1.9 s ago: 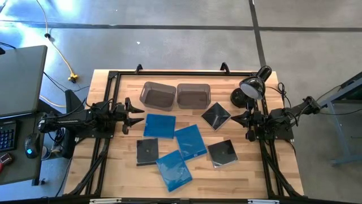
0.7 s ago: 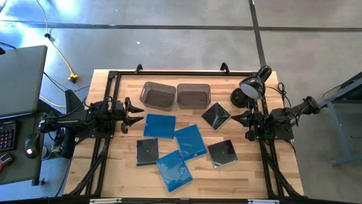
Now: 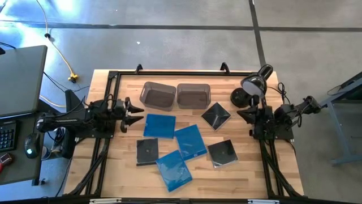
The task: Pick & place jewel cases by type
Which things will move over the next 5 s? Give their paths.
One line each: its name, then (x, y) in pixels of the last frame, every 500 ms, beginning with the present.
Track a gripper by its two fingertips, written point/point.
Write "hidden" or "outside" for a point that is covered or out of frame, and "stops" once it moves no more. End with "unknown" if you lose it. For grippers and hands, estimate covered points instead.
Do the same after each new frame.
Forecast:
blue plastic disc case: (174, 171) (174, 171) (174, 171) (174, 171) (174, 171) (174, 171) (174, 171) (176, 170) (176, 170) (176, 160) (175, 147)
robot's left gripper: (144, 111)/(144, 117) (156, 122)/(153, 129) (158, 144)/(154, 151) (157, 169)/(153, 176) (161, 167)/(158, 174) (162, 167)/(158, 173) (162, 167)/(159, 172) (166, 163)/(163, 168) (170, 161)/(167, 166) (170, 161)/(169, 163) (172, 159)/(172, 159)
robot's right gripper: (237, 113)/(237, 113) (222, 123)/(222, 122) (200, 135)/(200, 135) (193, 158)/(193, 158) (194, 164)/(194, 164) (196, 168)/(196, 168) (196, 168)/(196, 168) (193, 169)/(193, 169) (192, 170)/(192, 170) (190, 175)/(190, 175) (192, 166)/(192, 166)

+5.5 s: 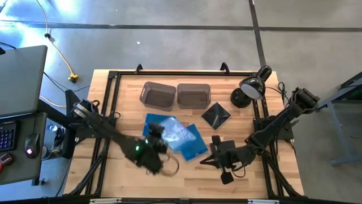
blue plastic disc case: (175, 134) (163, 103) (158, 95) (158, 96) (158, 97) (157, 98) (154, 98) stops
robot's left gripper: (164, 126)/(164, 126) (148, 94)/(148, 94) (144, 90)/(144, 90) (149, 98)/(149, 98) (148, 96)/(148, 96) (148, 94)/(148, 96) (141, 102)/(141, 107) (147, 116)/(147, 121) (169, 141)/(169, 147) (177, 144)/(175, 149) (183, 143)/(181, 148)
robot's right gripper: (201, 163)/(201, 163) (200, 161)/(200, 161) (200, 161)/(200, 161) (200, 161)/(200, 161) (200, 161)/(200, 161) (200, 161)/(200, 161) (200, 161)/(200, 161) (200, 159)/(200, 159) (195, 149)/(196, 144) (203, 138)/(204, 133) (208, 140)/(207, 135)

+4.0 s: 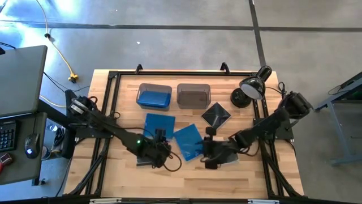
blue plastic disc case: (190, 142) (190, 142) (190, 142) (190, 142) (190, 142) (191, 140) (190, 139) (188, 136) (184, 131) (178, 125) (168, 116)
robot's left gripper: (169, 141)/(169, 147) (177, 144)/(175, 149) (183, 143)/(181, 148) (186, 146)/(183, 150) (184, 144)/(180, 147) (187, 143)/(183, 146) (189, 140)/(186, 143) (187, 140)/(184, 142) (184, 136)/(183, 137) (174, 124)/(174, 124) (148, 107)/(148, 108)
robot's right gripper: (195, 149)/(196, 144) (203, 138)/(204, 133) (208, 140)/(207, 135) (209, 138)/(207, 133) (210, 141)/(208, 137) (206, 143)/(204, 138) (204, 146)/(203, 142) (204, 145)/(202, 141) (202, 144)/(200, 139) (203, 140)/(201, 134) (204, 142)/(203, 136)

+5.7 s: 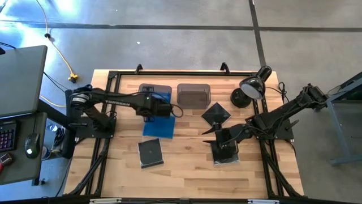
blue plastic disc case: (159, 126) (159, 126) (159, 126) (159, 126) (160, 126) (167, 131) (183, 144) (188, 147) (189, 147) stops
robot's left gripper: (150, 100)/(150, 101) (152, 99)/(152, 102) (152, 112)/(151, 118) (148, 124)/(149, 131) (149, 129)/(149, 135) (149, 131)/(150, 137) (156, 136)/(157, 142) (176, 149)/(174, 155) (180, 150)/(178, 155) (184, 150)/(181, 156) (185, 144)/(183, 149)
robot's right gripper: (204, 142)/(203, 135) (204, 142)/(203, 135) (202, 141)/(202, 135) (177, 132)/(178, 126) (169, 128)/(170, 123) (179, 137)/(180, 133) (197, 152)/(197, 148) (200, 141)/(201, 136) (203, 132)/(204, 128) (202, 135)/(202, 131) (201, 140)/(202, 136)

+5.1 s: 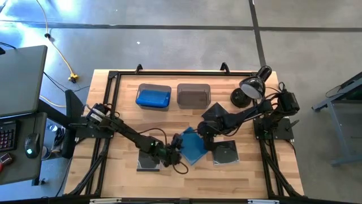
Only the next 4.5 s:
blue plastic disc case: (191, 146) (190, 148) (187, 144) (189, 146) (188, 145) (180, 137) (165, 120) (155, 105) (154, 99) (153, 97)
robot's left gripper: (185, 146)/(182, 151) (185, 151)/(182, 155) (188, 140)/(185, 145) (188, 144)/(186, 148) (186, 146)/(186, 146) (178, 138)/(178, 138) (162, 118)/(161, 119) (155, 105)/(155, 105) (152, 101)/(152, 102) (154, 105)/(155, 110)
robot's right gripper: (202, 141)/(202, 137) (199, 141)/(199, 137) (199, 147)/(198, 142) (201, 144)/(201, 139) (201, 144)/(200, 139) (205, 137)/(205, 132) (209, 135)/(209, 129) (209, 139)/(209, 133) stops

